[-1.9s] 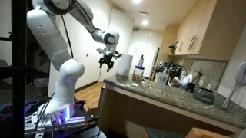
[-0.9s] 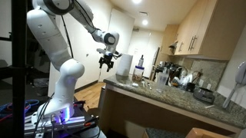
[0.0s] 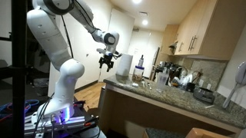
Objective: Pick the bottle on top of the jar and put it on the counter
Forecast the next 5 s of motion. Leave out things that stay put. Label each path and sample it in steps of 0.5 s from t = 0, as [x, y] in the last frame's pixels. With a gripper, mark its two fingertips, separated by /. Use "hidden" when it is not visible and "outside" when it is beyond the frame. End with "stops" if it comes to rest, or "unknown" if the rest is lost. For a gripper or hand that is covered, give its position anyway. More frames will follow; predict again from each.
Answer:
gripper: [108, 72]/[101, 69] [111, 71]/[104, 69] [118, 53]/[110, 53] [121, 49]/[115, 49] [136, 50]/[130, 50] [138, 53]/[133, 51] [140, 58]/[136, 55] [140, 59]/[136, 56] [141, 61]/[136, 59] [143, 61]/[137, 60] [144, 61]/[138, 59]

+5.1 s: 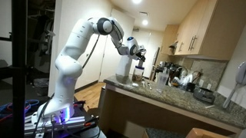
small clear bottle with dark cap: [141, 61] [140, 62] [140, 60] [138, 51] [128, 49] [120, 60] [119, 63] [120, 71] [121, 71] [121, 71] [122, 70]
gripper: [144, 61]/[138, 59] [142, 61]/[139, 60] [143, 61]/[140, 60] [140, 51]/[138, 49] [130, 49]/[128, 48] [123, 60]/[122, 57] [122, 62]/[120, 60] [122, 71]/[120, 69] [123, 72]/[120, 70] [124, 70]/[121, 69] [125, 68]/[121, 67]

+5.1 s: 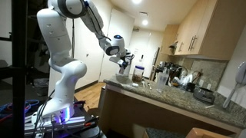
small clear bottle with dark cap: [122, 69] [122, 69] [123, 69] [123, 69] [123, 70] [124, 68] [123, 72] [123, 76] [124, 78] stops
gripper: [125, 68]/[121, 67] [124, 69]/[121, 68] [124, 69]/[120, 68] [125, 68]/[121, 67] [125, 70]/[121, 68] [126, 65]/[122, 64] [125, 71]/[121, 70] [125, 73]/[122, 72] [126, 75]/[123, 74] [126, 76]/[120, 73] [128, 77]/[121, 74]

